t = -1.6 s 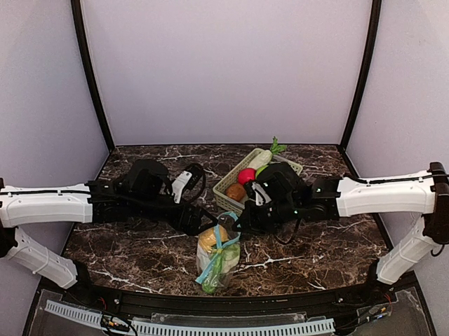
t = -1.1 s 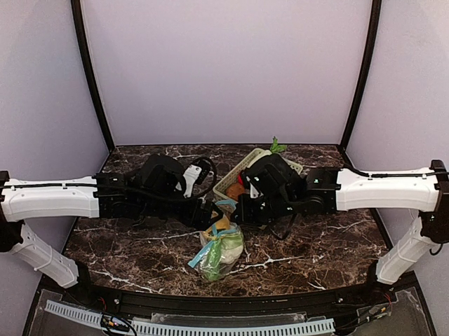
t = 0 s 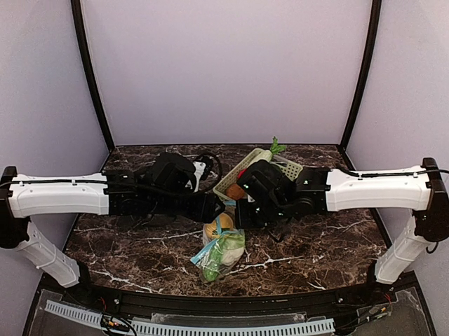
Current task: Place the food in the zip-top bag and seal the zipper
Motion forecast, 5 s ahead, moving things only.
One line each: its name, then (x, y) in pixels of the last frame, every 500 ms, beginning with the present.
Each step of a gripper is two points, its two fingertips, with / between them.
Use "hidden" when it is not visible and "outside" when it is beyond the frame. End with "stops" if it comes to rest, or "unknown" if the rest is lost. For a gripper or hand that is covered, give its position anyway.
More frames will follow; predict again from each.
green toy cucumber: (213, 262) (214, 262) (214, 263) (215, 261) (217, 257) (213, 256) (211, 254) (209, 254) (205, 257) stops
left gripper: (225, 207)/(222, 211) (219, 211)/(216, 215) (214, 215)/(213, 219) (213, 218)/(212, 221) (212, 216)/(210, 219) (211, 215)/(210, 218) (211, 213)/(209, 217) (211, 216)/(210, 219) (213, 219)/(212, 221) (210, 219)/(209, 221) (206, 218)/(205, 221)
right gripper: (236, 218)/(237, 226) (239, 219)/(240, 227) (240, 218)/(242, 228) (241, 215)/(246, 228) (242, 212)/(247, 227) (237, 213)/(240, 226) (235, 213)/(238, 226) (242, 213)/(245, 224) (232, 202)/(235, 209) (217, 217)/(222, 224) (206, 221)/(213, 230)

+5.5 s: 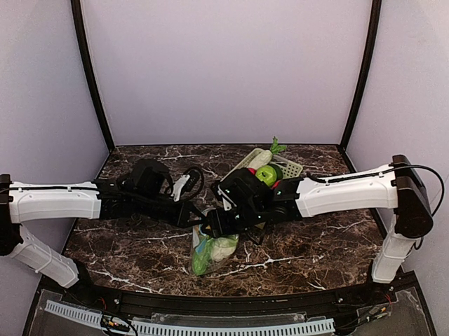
round yellow toy food: (213, 223) (216, 219) (212, 203) (251, 180) (251, 191) (247, 200) (249, 199) (247, 193) (248, 194) (248, 195) hidden
red toy fruit: (280, 189) hidden (280, 189) (280, 189) (280, 189) (280, 189) (281, 188) (281, 183) (285, 167) (239, 187) (210, 220)
green toy cucumber: (202, 255) (212, 253) (210, 255) stops
white toy cauliflower: (222, 246) (231, 243) (227, 243) (224, 241) stops
right gripper: (201, 225)/(210, 234) (220, 213)/(213, 228) (223, 204)/(211, 214) (255, 177)/(247, 190) (250, 182)/(245, 192) (271, 177)/(272, 188) (274, 180)/(283, 186) (274, 181)/(287, 182) (278, 161)/(289, 166) (238, 175)/(236, 184) (200, 212)/(216, 223)

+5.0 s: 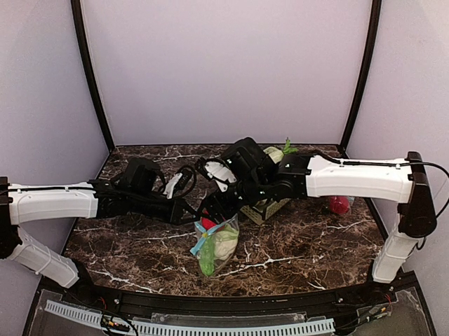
clear zip-top bag with blue zipper: (216, 237) (216, 237) (216, 237) (219, 237) (221, 235) (222, 233) (222, 229) (230, 234) (231, 244) (228, 250) (228, 251)
red toy fruit: (210, 220) (208, 222) (208, 222) (209, 225) (213, 221) (214, 220) (218, 216) (229, 218) (234, 227) (232, 232) (231, 233)
green toy cucumber: (207, 255) (207, 255) (207, 255) (211, 257) (213, 253) (212, 251) (209, 246) (211, 249) (209, 256) (207, 261) (207, 264)
white toy cauliflower: (224, 242) (224, 242) (224, 242) (227, 243) (230, 240) (231, 238) (229, 237) (235, 246) (235, 257) (233, 260) (234, 261)
left gripper: (200, 217)/(199, 220) (200, 217)/(199, 220) (199, 217)/(199, 220) (200, 212)/(199, 216) (205, 225)/(203, 230) (210, 235)/(207, 239) (208, 229)/(206, 233) (216, 225)/(215, 229) (220, 226)/(219, 229) (220, 230)/(218, 233) (217, 233)/(215, 236)
right gripper: (200, 212)/(216, 223) (213, 196)/(225, 206) (217, 203)/(228, 212) (223, 203)/(231, 215) (227, 198)/(234, 212) (229, 197)/(236, 212) (236, 193)/(241, 208) (252, 188)/(250, 202) (243, 197)/(241, 211) (222, 214)/(224, 226) (221, 220)/(223, 231)

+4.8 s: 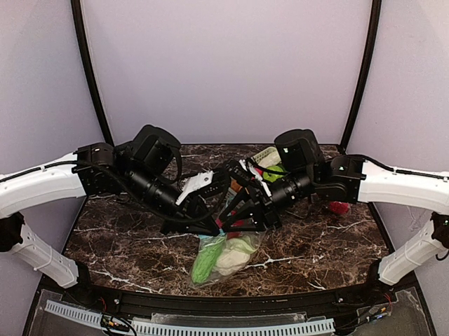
clear zip-top bag with blue zipper: (227, 248) (225, 251) (217, 254) (216, 255) (217, 256) (217, 257) (219, 253) (220, 243) (221, 240) (218, 236) (211, 233)
red toy fruit: (229, 228) (229, 233) (226, 236) (229, 241) (229, 244) (229, 243) (234, 238) (237, 233) (238, 231) (235, 229) (230, 225)
green toy cucumber: (207, 260) (205, 264) (198, 260) (195, 259) (194, 259) (194, 260) (197, 253) (198, 239) (199, 235) (197, 231) (192, 226)
white toy cauliflower: (234, 256) (233, 261) (226, 262) (223, 266) (221, 268) (221, 268) (224, 264) (227, 253) (226, 251) (222, 248) (215, 243)
left gripper: (219, 232)/(217, 234) (215, 233)/(213, 236) (213, 225)/(211, 228) (212, 225)/(210, 229) (211, 229)/(209, 232) (211, 231)/(209, 234) (208, 227)/(206, 230) (202, 217)/(200, 220) (197, 211)/(195, 214) (192, 208)/(189, 210) (186, 206)/(183, 209)
right gripper: (220, 218)/(223, 229) (220, 221)/(222, 231) (221, 219)/(221, 230) (222, 224)/(221, 233) (221, 228)/(220, 235) (218, 229)/(219, 235) (219, 226)/(219, 231) (225, 221)/(227, 225) (228, 219)/(230, 223) (232, 219)/(234, 222) (236, 221)/(238, 225)

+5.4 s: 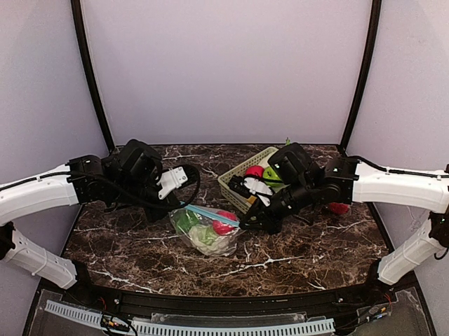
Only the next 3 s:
clear zip-top bag with blue zipper: (206, 230) (199, 235) (194, 237) (190, 239) (183, 251) (175, 271) (176, 274)
red toy fruit: (224, 223) (218, 232) (212, 234) (207, 230) (199, 247) (187, 282) (189, 289)
green toy cucumber: (187, 222) (181, 226) (177, 230) (173, 232) (165, 243) (160, 263) (161, 264)
white toy cauliflower: (209, 239) (200, 245) (195, 248) (194, 247) (187, 259) (187, 263) (189, 267)
left gripper: (180, 204)/(177, 207) (177, 207)/(174, 210) (180, 208)/(174, 213) (188, 207)/(175, 218) (176, 180)/(171, 186) (139, 174)/(137, 182) (118, 184)/(118, 196)
right gripper: (240, 223)/(241, 227) (231, 236)/(234, 240) (226, 238)/(234, 242) (224, 231)/(238, 236) (237, 193)/(252, 202) (293, 177)/(301, 187) (327, 179)/(330, 192)

